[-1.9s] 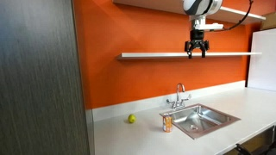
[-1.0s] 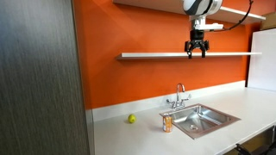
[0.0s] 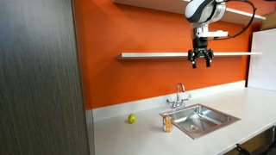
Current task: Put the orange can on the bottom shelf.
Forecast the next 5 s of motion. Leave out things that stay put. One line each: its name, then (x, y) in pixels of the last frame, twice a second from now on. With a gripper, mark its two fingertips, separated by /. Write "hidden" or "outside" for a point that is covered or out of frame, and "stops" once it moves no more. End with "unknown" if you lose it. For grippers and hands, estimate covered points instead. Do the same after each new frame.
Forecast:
gripper: (208, 67)/(196, 68) (210, 75)/(198, 77) (206, 84)/(194, 86) (204, 91)/(193, 94) (200, 98)/(190, 101) (202, 105)/(192, 110) (202, 113)/(192, 118) (197, 117)/(188, 123) (193, 121)/(184, 127) (188, 123)/(179, 128) (185, 123)/(176, 128)

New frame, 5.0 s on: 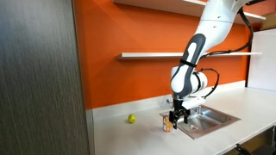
gripper: (185, 123)/(176, 128) (182, 122)/(172, 127) (178, 121)/(168, 125) (177, 119)/(167, 123) (176, 119)/(165, 122) (175, 119)/(164, 122) (174, 118)/(164, 122) (174, 118)/(164, 121) (174, 118)/(163, 121) (172, 119)/(163, 121) (171, 119)/(164, 121)

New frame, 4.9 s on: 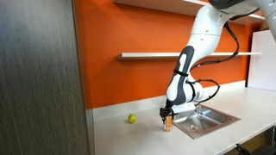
orange can: (168, 122) (170, 121) (172, 119) (172, 108) (172, 97) (172, 79) (170, 62) (166, 49) (162, 39) (159, 37) (155, 39)
gripper: (171, 119)/(164, 121) (173, 118)/(166, 120) (175, 115)/(168, 117) (175, 107)/(168, 109) (175, 94)/(167, 96) (176, 78)/(168, 80) (174, 59)/(166, 60) (170, 45)/(161, 46) (166, 34)/(158, 35) (163, 34)/(155, 34) (159, 36)/(151, 36)

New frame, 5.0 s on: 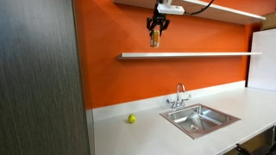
orange can: (155, 39) (152, 40) (150, 42) (149, 42) (148, 43) (148, 44) stops
gripper: (159, 36)/(151, 36) (156, 39)/(148, 39) (154, 39)/(147, 39) (153, 39)/(145, 40) (152, 41)/(145, 41) (152, 42)/(145, 42) (152, 43)/(145, 43) (152, 43)/(145, 44) (152, 44)/(145, 44) (155, 43)/(144, 44) (155, 42)/(145, 43)

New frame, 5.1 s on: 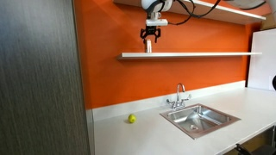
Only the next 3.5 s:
gripper: (155, 42)/(145, 43) (156, 41)/(145, 42) (158, 40)/(147, 41) (165, 38)/(153, 39) (178, 44)/(165, 46) (193, 61)/(179, 64) (200, 68)/(186, 71) (200, 68)/(186, 71)

